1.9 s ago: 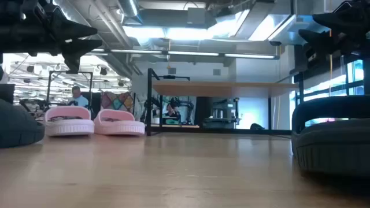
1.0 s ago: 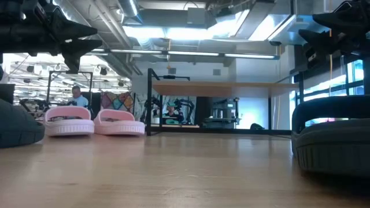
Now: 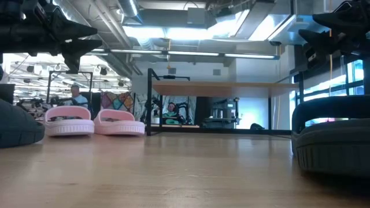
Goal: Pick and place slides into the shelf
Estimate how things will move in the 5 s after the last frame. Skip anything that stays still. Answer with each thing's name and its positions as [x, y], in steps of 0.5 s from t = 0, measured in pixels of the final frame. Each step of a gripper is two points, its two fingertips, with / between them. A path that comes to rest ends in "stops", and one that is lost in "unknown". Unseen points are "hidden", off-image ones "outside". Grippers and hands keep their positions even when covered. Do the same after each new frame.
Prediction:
robot's right gripper: [312, 18]/[300, 31] [312, 18]/[300, 31] [312, 18]/[300, 31] [312, 18]/[300, 31] [313, 11]/[300, 24] [313, 16]/[300, 28] [312, 14]/[300, 25] [295, 18]/[289, 26] [268, 29]/[265, 35] [301, 33]/[296, 42] outside

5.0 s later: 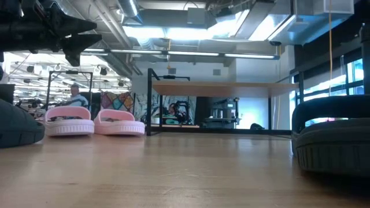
black slide sandal: hidden hidden hidden hidden hidden hidden hidden hidden hidden [331, 61] [274, 43]
black slide sandal: [335, 137] [335, 137] [335, 137] [335, 137] [335, 137] [335, 137] [335, 137] [335, 137] [331, 138] [313, 140] [313, 140]
robot's right gripper: outside outside outside outside outside outside outside outside outside [341, 11]/[341, 11] [245, 45]/[245, 45]

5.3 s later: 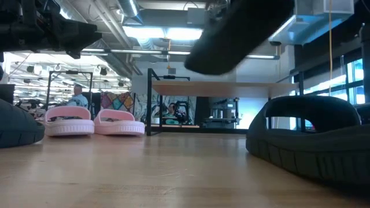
black slide sandal: [240, 32] [221, 21] [227, 30] [253, 49] [265, 64] [269, 67] [276, 71] [283, 76] stops
wooden shelf with black metal frame: [225, 103] [225, 103] [225, 103] [225, 103] [225, 103] [225, 103] [230, 103] [235, 103] stops
robot's left gripper: [102, 35]/[97, 29] [102, 38]/[98, 32] [102, 41]/[98, 35] [102, 46]/[98, 41] [102, 45]/[98, 40] [103, 47]/[100, 43] stops
robot's right gripper: [228, 31]/[228, 31] [215, 11]/[215, 11] [224, 31]/[224, 31] [253, 47]/[253, 47] [263, 60]/[263, 60] [268, 62]/[268, 62] [269, 62]/[269, 62] [274, 74]/[274, 74] [272, 74]/[272, 73] stops

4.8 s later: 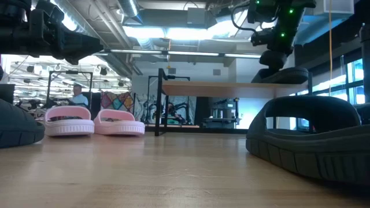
robot's right gripper: [270, 76]/[273, 72] [269, 76]/[273, 72] [269, 75]/[274, 72] [268, 75]/[275, 73] [268, 75]/[275, 73] [268, 76]/[274, 73] [269, 77]/[273, 73] [268, 78]/[274, 72] [266, 77]/[273, 71] [262, 58]/[269, 56] [255, 30]/[253, 39]

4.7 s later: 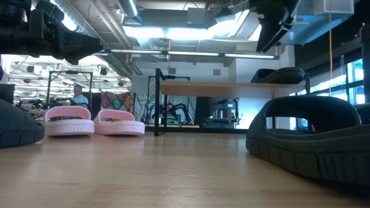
black slide sandal: [312, 140] [312, 140] [312, 140] [312, 140] [312, 140] [310, 140] [289, 106] [264, 63] [239, 20] [246, 29] [240, 62]
robot's right gripper: [258, 51]/[263, 52] outside/[246, 17] [281, 30]/[260, 54] [308, 89]/[283, 87] [320, 112]/[298, 101] [315, 113]/[300, 105] [302, 108]/[302, 108] [287, 43]/[287, 43] outside [249, 24]/[249, 24] [237, 58]/[237, 58]

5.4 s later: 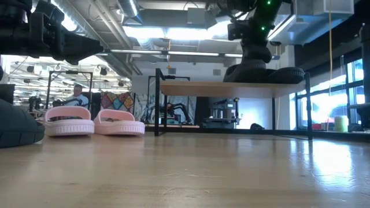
robot's right gripper: [242, 69]/[242, 69] [244, 71]/[243, 69] [246, 72]/[246, 70] [247, 72]/[246, 71] [247, 73]/[246, 68] [245, 71]/[243, 65] [244, 60]/[242, 54] [229, 10]/[230, 12] [224, 14]/[224, 19] [224, 44]/[221, 49] [234, 66]/[230, 70]

